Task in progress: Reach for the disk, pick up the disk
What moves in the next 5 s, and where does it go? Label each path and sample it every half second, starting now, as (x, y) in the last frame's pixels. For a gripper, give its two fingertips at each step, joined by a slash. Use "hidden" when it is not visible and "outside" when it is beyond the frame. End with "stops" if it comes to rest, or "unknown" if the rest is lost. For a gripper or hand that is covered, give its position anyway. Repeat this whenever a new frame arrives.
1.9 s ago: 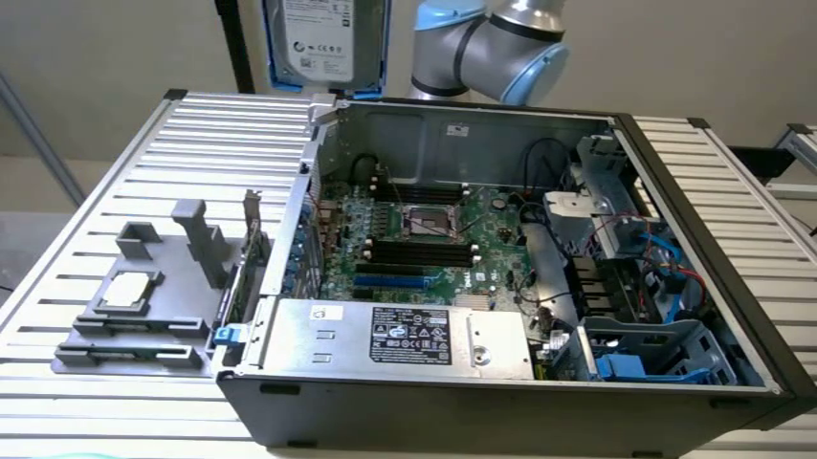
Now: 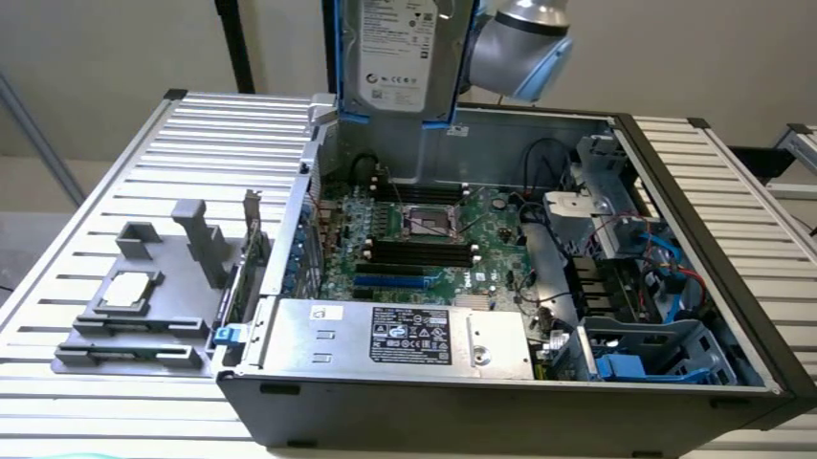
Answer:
hard drive in blue caddy: (403, 41) (425, 49) (447, 58) (468, 66) (489, 74) (510, 83) (530, 91) (550, 101) (570, 113) (590, 125) (613, 140)
robot gripper: outside outside outside (430, 26)/(433, 13) (452, 36)/(453, 23) (473, 47)/(474, 33) (495, 57)/(494, 44) (516, 69)/(515, 55) (536, 82)/(534, 67) (556, 94)/(554, 79) (582, 111)/(578, 95)

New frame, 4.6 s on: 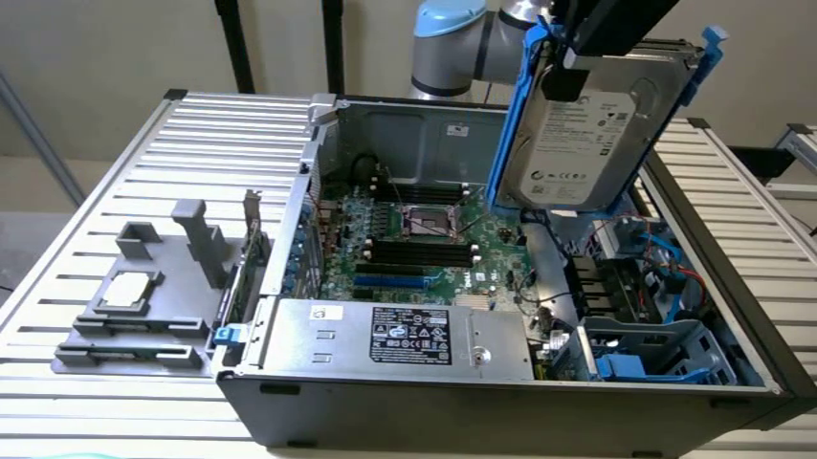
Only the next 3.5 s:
hard drive in blue caddy: (594, 128) (618, 143) (642, 158) (667, 172) (695, 187) (723, 201) (745, 221) (766, 243)
robot gripper: (560, 97)/(558, 82) (587, 114)/(583, 98) (614, 132)/(609, 115) (640, 145)/(634, 129) (674, 160)/(667, 144) (711, 175)/(703, 159) (740, 198)/(730, 181) (766, 223)/(756, 206)

